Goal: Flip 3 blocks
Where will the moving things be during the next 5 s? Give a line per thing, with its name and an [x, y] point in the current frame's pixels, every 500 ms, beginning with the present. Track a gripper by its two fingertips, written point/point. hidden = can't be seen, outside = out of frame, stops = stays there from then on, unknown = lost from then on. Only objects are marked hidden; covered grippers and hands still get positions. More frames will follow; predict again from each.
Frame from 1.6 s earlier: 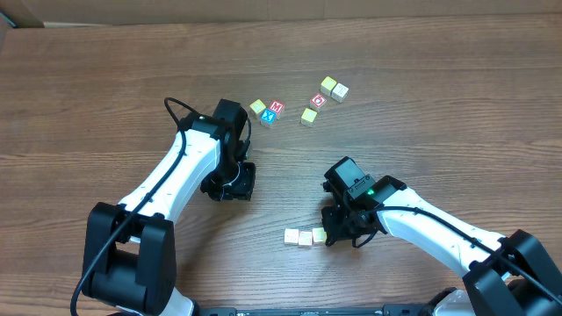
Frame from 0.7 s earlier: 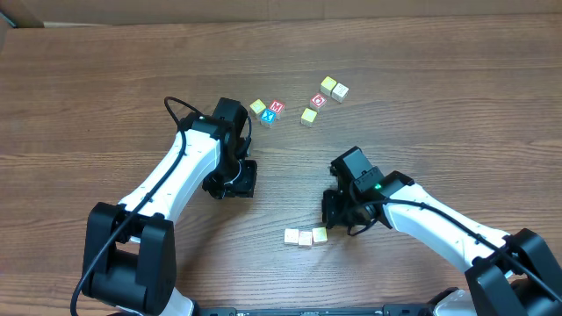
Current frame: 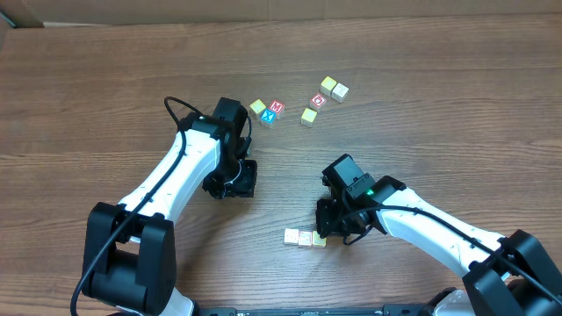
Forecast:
robot's left gripper: [238, 194]/[249, 195] [238, 194]/[249, 195] [238, 194]/[250, 195] [240, 194]/[248, 194] [257, 212]/[258, 212] [263, 223]/[264, 223] [267, 234]/[267, 234] [277, 239]/[277, 239] [282, 241]/[282, 241] stops
robot's right gripper: [320, 228]/[320, 228] [320, 228]/[320, 228] [316, 228]/[317, 228] [354, 235]/[354, 235] [346, 250]/[346, 250] [344, 248]/[344, 248] [335, 243]/[335, 243] [334, 244]/[334, 244] [332, 243]/[332, 243] [330, 246]/[330, 246] [328, 245]/[328, 245]

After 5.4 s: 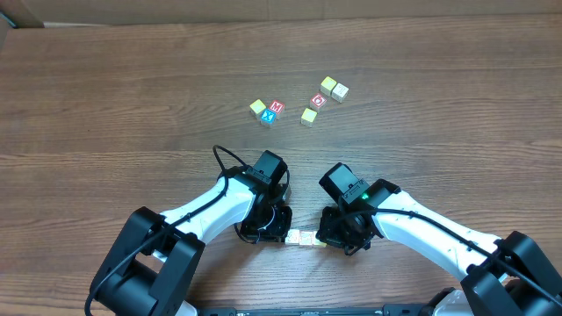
white wooden block: [292, 236] [289, 234] [285, 230] stops
white block with red markings: [306, 238] [301, 238] [297, 237] [293, 237] [293, 238] [293, 237] [293, 238] [292, 238] stops
white block with yellow markings: [319, 239] [314, 241] [308, 244] [304, 246] [303, 247] [304, 245] [303, 246] [302, 247] [299, 249] [295, 250] [293, 251]
robot's left gripper: [283, 240]/[283, 240] [280, 236]/[280, 236] [276, 226]/[276, 226] [275, 223]/[275, 223] [275, 223]/[275, 223] [274, 223]/[274, 223] [275, 223]/[275, 223] [276, 221]/[276, 221] [278, 217]/[278, 217] [281, 213]/[281, 213] [283, 212]/[283, 212]
robot's right gripper: [327, 241]/[327, 242] [323, 246]/[323, 246] [316, 248]/[316, 248] [311, 254]/[311, 254] [311, 254]/[311, 254] [311, 254]/[311, 254] [310, 255]/[310, 255] [307, 258]/[307, 258] [304, 261]/[304, 261] [299, 264]/[299, 264] [298, 265]/[298, 265]

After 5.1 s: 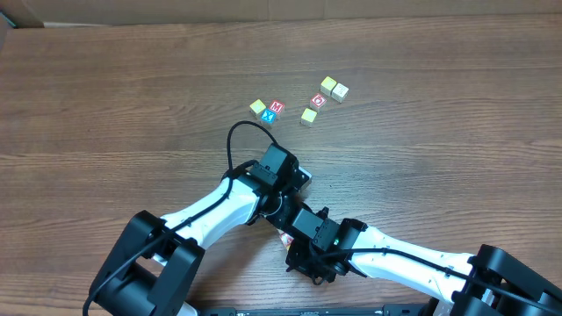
robot's left gripper: [286, 212]/[286, 212] [287, 212]/[287, 213] [287, 213]/[287, 213] [289, 213]/[289, 213] [291, 213]/[291, 214] [295, 215]/[295, 215] [296, 214]/[297, 214] [299, 212]/[299, 212] [299, 212]/[299, 212] [299, 212]/[299, 212] [288, 193]/[288, 193]
robot's right gripper: [298, 265]/[298, 265] [295, 267]/[295, 267] [293, 268]/[293, 268] [293, 268]/[293, 268] [290, 269]/[290, 269] [289, 270]/[289, 270] [289, 270]/[289, 270] [289, 270]/[289, 270] [288, 275]/[288, 275] [294, 286]/[294, 286] [304, 292]/[305, 292]

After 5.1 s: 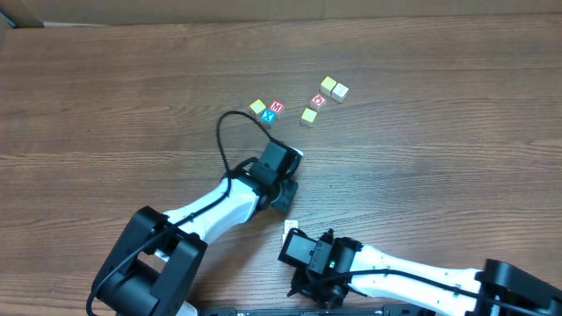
robot's left gripper: [280, 188]/[280, 188] [245, 185]/[245, 185] [250, 195]/[250, 195] [247, 194]/[248, 194] [245, 195]/[245, 195] [244, 196]/[244, 196] [244, 197]/[244, 197] [244, 197]/[244, 197] [244, 197]/[244, 197] [246, 182]/[246, 182] [195, 194]/[195, 194]
robot's right gripper: [309, 291]/[309, 291] [360, 256]/[360, 256] [336, 214]/[336, 214] [307, 225]/[307, 225] [303, 226]/[303, 226] [303, 226]/[303, 226] [302, 225]/[302, 225] [300, 224]/[300, 224] [304, 226]/[304, 226] [328, 222]/[329, 222] [359, 179]/[371, 183]

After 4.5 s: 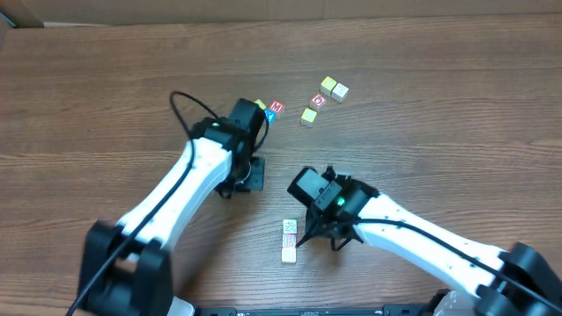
robot's left gripper: [246, 182]/[246, 182] [195, 194]/[195, 194] [137, 298]/[155, 302] [126, 307]/outside stops
robot's right gripper: [328, 222]/[329, 222] [359, 179]/[371, 183] [359, 176]/[379, 181] [344, 172]/[394, 185] [344, 172]/[394, 185] [346, 170]/[395, 183] [354, 154]/[403, 169] [459, 135]/[509, 162] [451, 169]/[483, 184] [432, 169]/[466, 178] [410, 177]/[456, 176]

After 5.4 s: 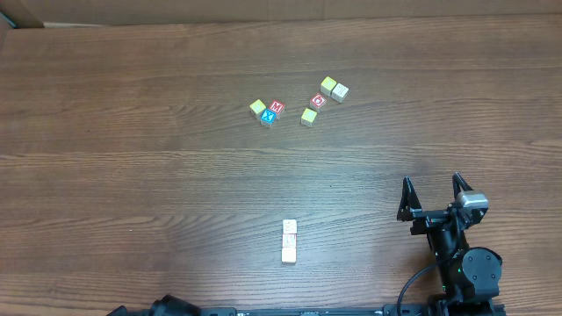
robot's left gripper: [129, 308]/outside [129, 308]/outside [126, 292]/[177, 310] [136, 186]/[192, 193] [153, 171]/[204, 180] [165, 180]/[212, 186] stops

